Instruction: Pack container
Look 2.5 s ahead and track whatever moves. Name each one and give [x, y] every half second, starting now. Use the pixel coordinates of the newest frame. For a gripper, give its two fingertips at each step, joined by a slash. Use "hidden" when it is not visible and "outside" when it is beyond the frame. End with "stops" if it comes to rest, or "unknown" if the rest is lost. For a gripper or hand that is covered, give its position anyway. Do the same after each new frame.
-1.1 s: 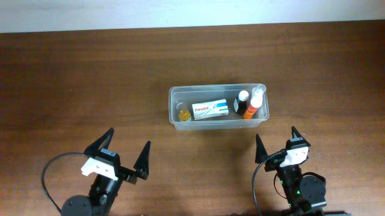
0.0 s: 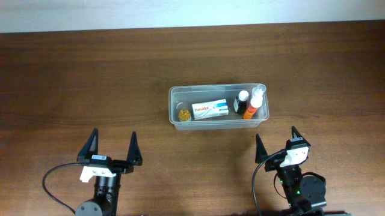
robot's left gripper: [98, 129]/[133, 132] [98, 138]/[131, 136] stops

